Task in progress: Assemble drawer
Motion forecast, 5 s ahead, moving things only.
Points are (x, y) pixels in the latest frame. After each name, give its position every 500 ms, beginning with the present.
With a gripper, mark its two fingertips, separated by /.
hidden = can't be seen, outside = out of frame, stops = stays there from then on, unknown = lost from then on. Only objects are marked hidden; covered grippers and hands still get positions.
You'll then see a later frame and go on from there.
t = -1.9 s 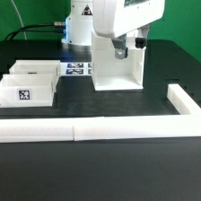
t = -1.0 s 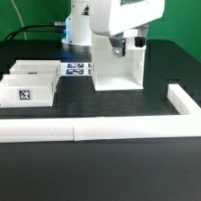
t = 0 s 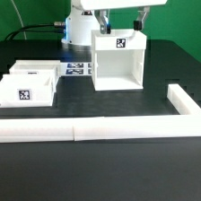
white drawer housing: (118, 60) (118, 60) (118, 60) (118, 60) (117, 60) (116, 60) (116, 60) (117, 63) (120, 78) (122, 80) (127, 79)
gripper: (109, 32)/(136, 29) (112, 27)/(140, 26) (120, 27)/(149, 28) (127, 35)/(154, 35) (125, 37)/(151, 37) (136, 37)/(141, 37) (138, 37)/(140, 37) (140, 40)/(141, 40) (146, 50)/(147, 50) (149, 54)/(151, 54) (154, 54)/(156, 54)

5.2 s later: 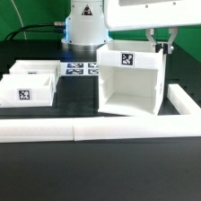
white drawer housing: (132, 77) (139, 76) (144, 73) (148, 75) (154, 79) (161, 84) (162, 85) stops
gripper: (161, 53)/(163, 53) (164, 54)/(166, 54) (156, 53)/(157, 53) (154, 53)/(155, 53) (157, 61)/(158, 61) (167, 66)/(168, 66) (166, 66)/(171, 67) (162, 65)/(178, 68) (153, 42)/(180, 40) (147, 41)/(179, 39) (121, 40)/(161, 36)

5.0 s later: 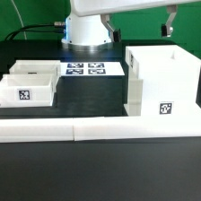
white drawer with knob: (27, 90) (27, 90) (27, 90) (27, 90) (27, 90) (27, 90) (27, 90) (27, 90) (27, 90) (27, 90) (35, 86)
gripper: (121, 40)/(161, 36) (92, 39)/(131, 34) (57, 43)/(93, 39) (54, 44)/(90, 41) (46, 63)/(78, 62) (44, 69)/(76, 68) (31, 77)/(62, 76) (35, 87)/(66, 86) (37, 91)/(67, 90) (45, 90)/(61, 90) (52, 90)/(54, 90)

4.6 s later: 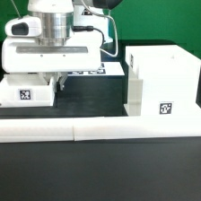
white drawer with knob: (27, 90) (37, 85) (46, 80) (54, 76) (65, 84) (71, 88) (76, 91) (80, 93) (81, 94) (84, 95) (85, 96)
gripper: (49, 90)/(57, 90) (52, 90)/(54, 90) (69, 82)/(70, 82) (72, 76)/(74, 76) (76, 80)/(77, 80) (73, 82)/(74, 81) (75, 84)/(75, 83) (75, 86)/(76, 85) (79, 88)/(79, 87) stops

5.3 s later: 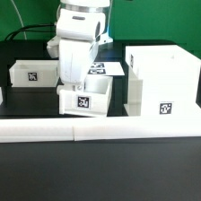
white drawer with knob: (85, 96) (86, 97) (93, 95) (94, 97) (94, 102) (91, 102) (88, 103) (89, 103) (78, 103) (74, 103) (78, 104)
gripper: (80, 90)/(80, 89) (81, 91)/(81, 90) (85, 91)/(85, 91) (87, 93)/(87, 92) (86, 95)/(86, 94) (84, 96)/(85, 95) (80, 96)/(80, 95) (91, 95)/(91, 94) (76, 96)/(77, 95) (70, 97)/(70, 96) (71, 98)/(71, 97)

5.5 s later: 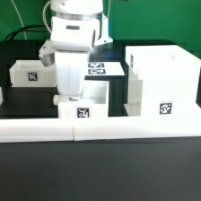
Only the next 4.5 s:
white drawer with knob: (83, 104) (89, 102) (91, 104) (97, 104) (103, 103) (106, 104) (108, 105) (109, 106) (112, 106) (114, 106)
gripper: (76, 96)/(76, 95) (80, 96)/(80, 95) (82, 99)/(82, 98) (87, 99)/(87, 98) (90, 98)/(90, 98) (92, 99)/(92, 98) (94, 99)/(94, 98) (96, 100)/(96, 99) (98, 100)/(98, 99) (99, 101)/(99, 100)

